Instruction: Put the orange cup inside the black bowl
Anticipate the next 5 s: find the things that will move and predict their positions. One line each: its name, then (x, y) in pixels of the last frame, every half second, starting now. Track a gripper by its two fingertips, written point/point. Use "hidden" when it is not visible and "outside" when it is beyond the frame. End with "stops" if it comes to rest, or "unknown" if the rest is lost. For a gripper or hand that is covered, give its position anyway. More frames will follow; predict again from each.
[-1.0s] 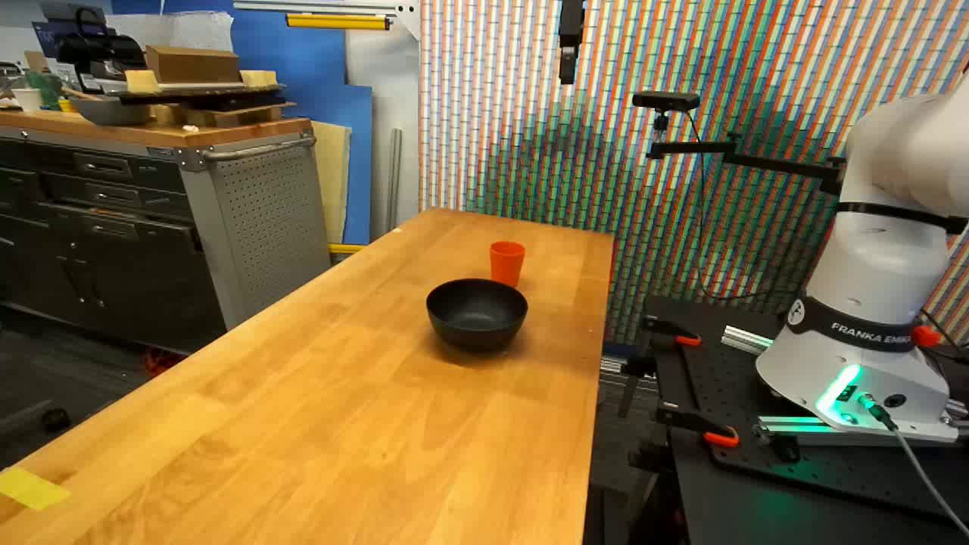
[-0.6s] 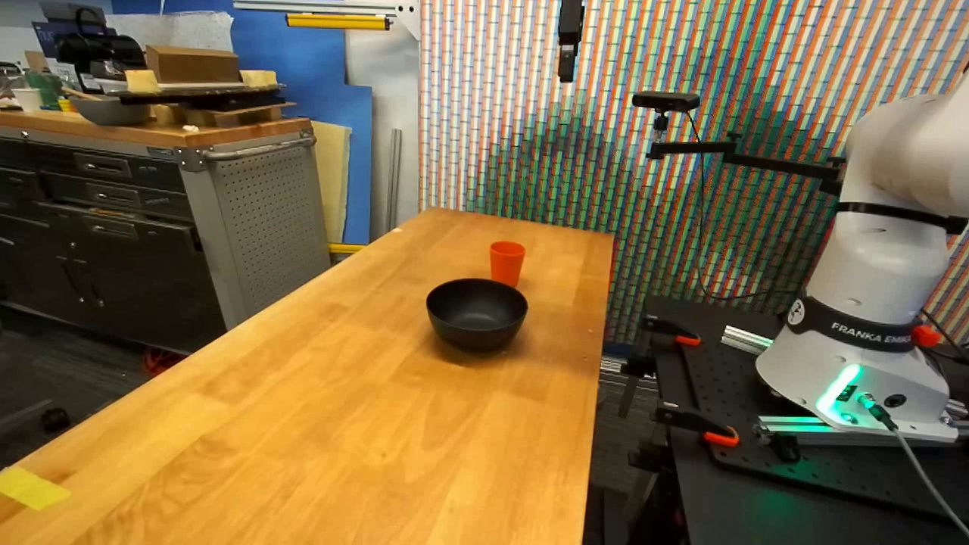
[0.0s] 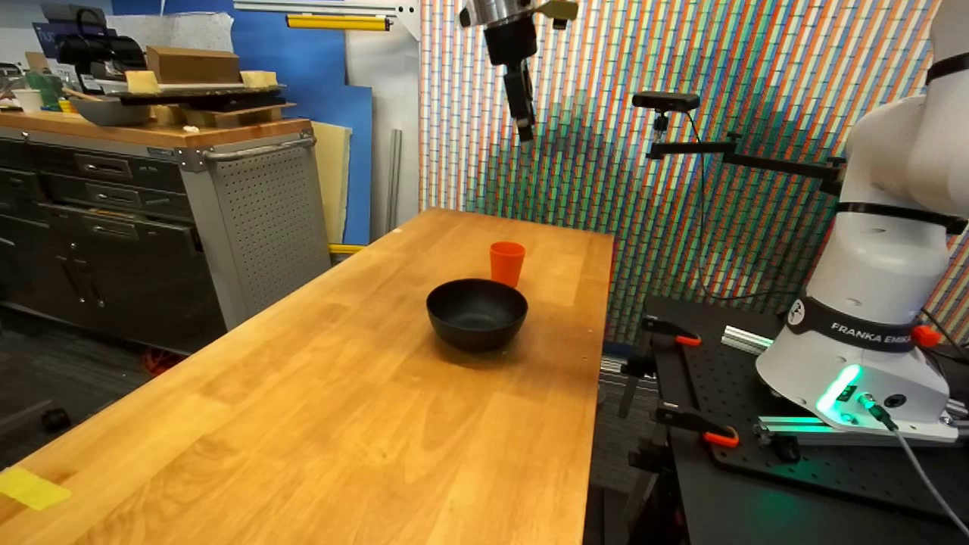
orange cup: (507, 265) (507, 265) (507, 265) (507, 265) (507, 265) (507, 265) (504, 263) (501, 259) (489, 259) (474, 260) (469, 272)
gripper: (530, 123)/(528, 138) (510, 186)/(509, 201) (501, 217)/(500, 229) (507, 235)/(505, 243) (506, 237)/(504, 245) (500, 250)/(497, 258) (501, 258)/(499, 262) (502, 258)/(501, 258) (493, 259)/(493, 259) (475, 255)/(475, 256) (468, 270)/(468, 271)

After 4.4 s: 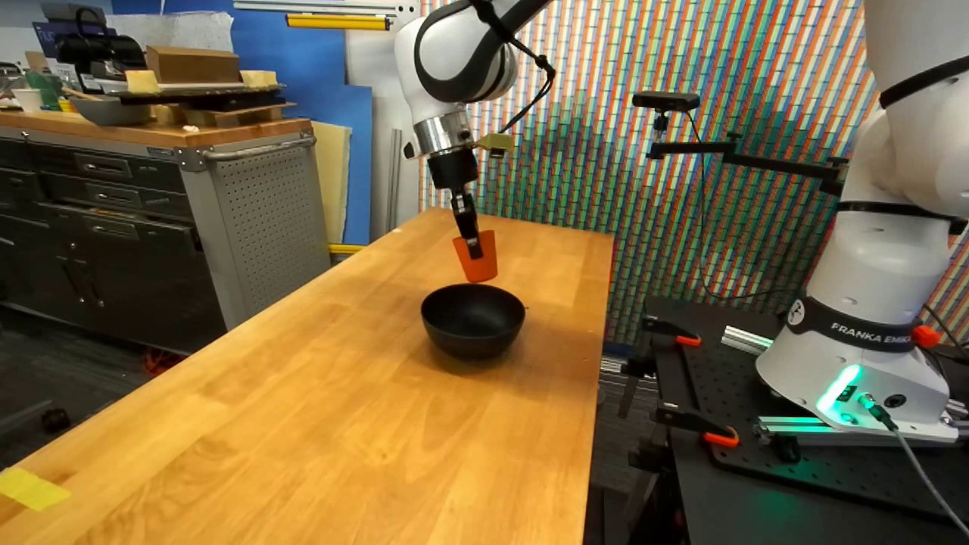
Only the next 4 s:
orange cup: (475, 257) (470, 269) (464, 281) (463, 289) (471, 289) (480, 294) stops
black bowl: (472, 321) (472, 311) (471, 302) (473, 297) (478, 301) (481, 305) stops
gripper: (478, 256)/(478, 257) (470, 265)/(470, 266) (465, 292)/(465, 292) (463, 291)/(463, 291) (474, 305)/(476, 310) (484, 313)/(493, 330) (486, 291)/(498, 316) (481, 242)/(493, 271) (482, 215)/(492, 243)

